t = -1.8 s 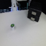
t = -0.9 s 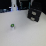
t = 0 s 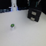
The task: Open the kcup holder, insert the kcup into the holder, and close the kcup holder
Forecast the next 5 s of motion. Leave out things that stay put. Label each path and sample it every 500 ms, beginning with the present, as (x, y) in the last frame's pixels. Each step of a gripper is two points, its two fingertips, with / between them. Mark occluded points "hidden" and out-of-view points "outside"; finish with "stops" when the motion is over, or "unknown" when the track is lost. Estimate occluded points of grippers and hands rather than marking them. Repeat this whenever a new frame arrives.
black k-cup holder drawer with silver handle: (35, 10) (35, 10) (35, 10) (35, 10) (35, 10) (35, 10) (35, 11) (35, 12) (34, 14) (34, 15) (34, 17)
robot gripper with teal finger pads: (29, 6)/(36, 7) (31, 7)/(38, 9) (32, 10)/(38, 12) (32, 12)/(37, 14) (31, 14)/(37, 15) (31, 14)/(36, 16) (31, 15)/(36, 16) (31, 17)/(35, 19) (30, 19)/(35, 21) (29, 21)/(35, 24) (28, 23)/(34, 26)

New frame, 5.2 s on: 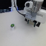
white k-cup with green lid: (13, 27) (13, 27) (13, 27) (13, 27) (13, 27) (13, 27) (13, 27) (13, 27) (13, 27) (14, 24) (19, 16)
robot gripper with teal finger pads: (28, 24)/(34, 27) (26, 23)/(33, 28) (24, 22)/(31, 28) (23, 19)/(27, 26) (20, 19)/(22, 26) (17, 19)/(19, 27) (16, 21)/(17, 27) (14, 23)/(15, 28) (13, 25)/(13, 28) (14, 22)/(14, 25) (18, 14)/(19, 18)

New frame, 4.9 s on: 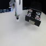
white k-cup with green lid: (17, 18) (24, 12) (30, 8) (34, 8) (35, 10) (34, 11) (34, 13) (34, 14) (34, 15) stops
robot gripper with teal finger pads: (17, 16)/(18, 19) (22, 10)/(25, 12) (28, 6)/(31, 8) (32, 7)/(36, 9) (33, 8)/(37, 10) (33, 10)/(36, 11) (32, 12)/(36, 13) (32, 13)/(36, 14) (32, 13)/(38, 14) (31, 12)/(39, 14) (29, 15)/(38, 18)

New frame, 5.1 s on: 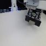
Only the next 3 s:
black k-cup holder drawer with silver handle: (34, 17) (34, 17) (34, 17) (34, 15) (35, 12) (35, 10) (35, 10)
robot gripper with teal finger pads: (29, 16)/(38, 19) (30, 22)/(39, 26) (30, 23)/(38, 25) (32, 20)/(38, 22) (33, 17)/(39, 18) (35, 15)/(40, 15) (35, 13)/(41, 14)

